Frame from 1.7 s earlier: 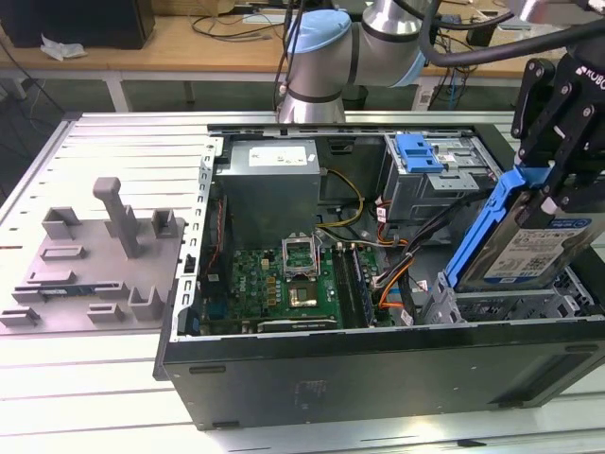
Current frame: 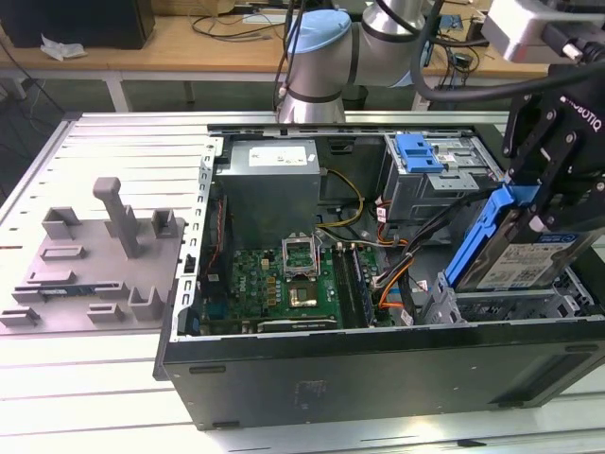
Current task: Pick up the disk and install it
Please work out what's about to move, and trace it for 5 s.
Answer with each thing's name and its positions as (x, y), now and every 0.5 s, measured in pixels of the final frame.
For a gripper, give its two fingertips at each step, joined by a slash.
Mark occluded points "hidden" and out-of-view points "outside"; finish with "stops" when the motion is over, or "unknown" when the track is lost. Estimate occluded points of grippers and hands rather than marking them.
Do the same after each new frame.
hard disk in blue caddy: (521, 246) (518, 250) (515, 254) (512, 258) (507, 265) (493, 288) (487, 297) stops
gripper: (502, 213)/(514, 237) (499, 218)/(512, 241) (497, 221)/(509, 245) (494, 227)/(505, 250) (491, 231)/(503, 255) (487, 229)/(503, 263) stops

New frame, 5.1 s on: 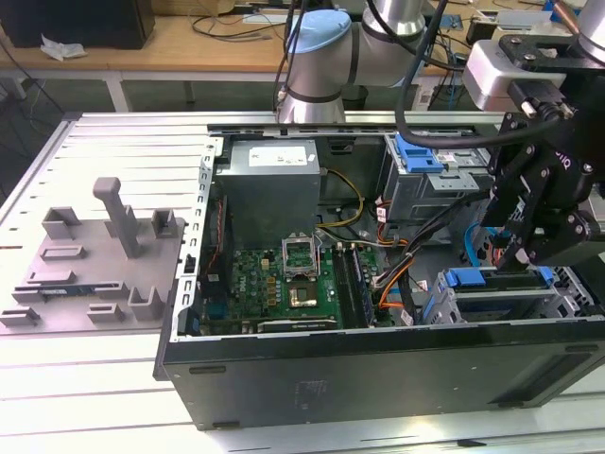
gripper: (487, 227)/(503, 266) (486, 235)/(505, 271) (481, 229)/(502, 261) (486, 221)/(508, 249) (504, 216)/(527, 242) (529, 212)/(556, 237) (531, 202)/(557, 224) (527, 198)/(552, 218) (526, 204)/(543, 217) (521, 207)/(536, 220) (516, 210)/(528, 223)

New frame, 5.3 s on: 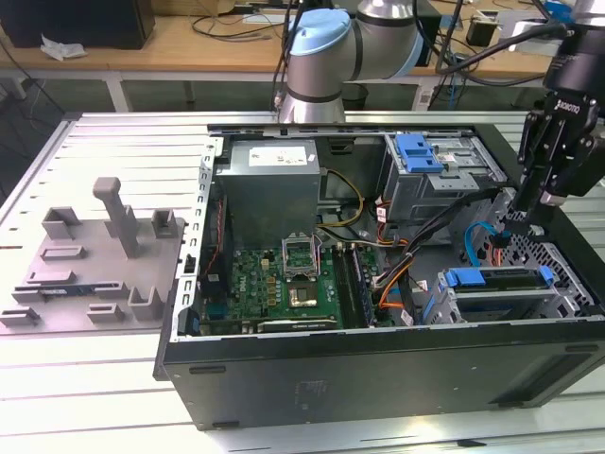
gripper: (519, 211)/(531, 224) (522, 212)/(533, 224) (525, 214)/(536, 226) (523, 215)/(532, 227) (524, 219)/(534, 229) (524, 219)/(534, 229) (520, 215)/(530, 225) (515, 214)/(526, 224) (511, 219)/(523, 228) (509, 223)/(521, 234) (508, 225)/(520, 235)

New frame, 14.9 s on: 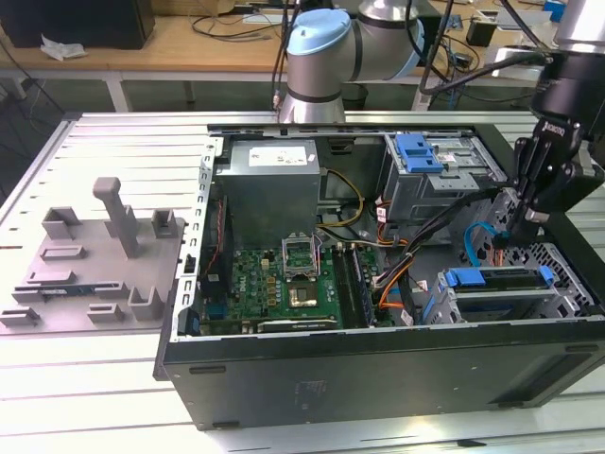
black power cable connector: (520, 241) (522, 251) (523, 255) (523, 255) (522, 255) (522, 257) stops
gripper: (516, 237)/(518, 240) (520, 249)/(522, 252) (521, 251)/(523, 255) (518, 250)/(520, 254) (518, 250)/(521, 254) (519, 252)/(522, 256) (519, 256)/(522, 259) stops

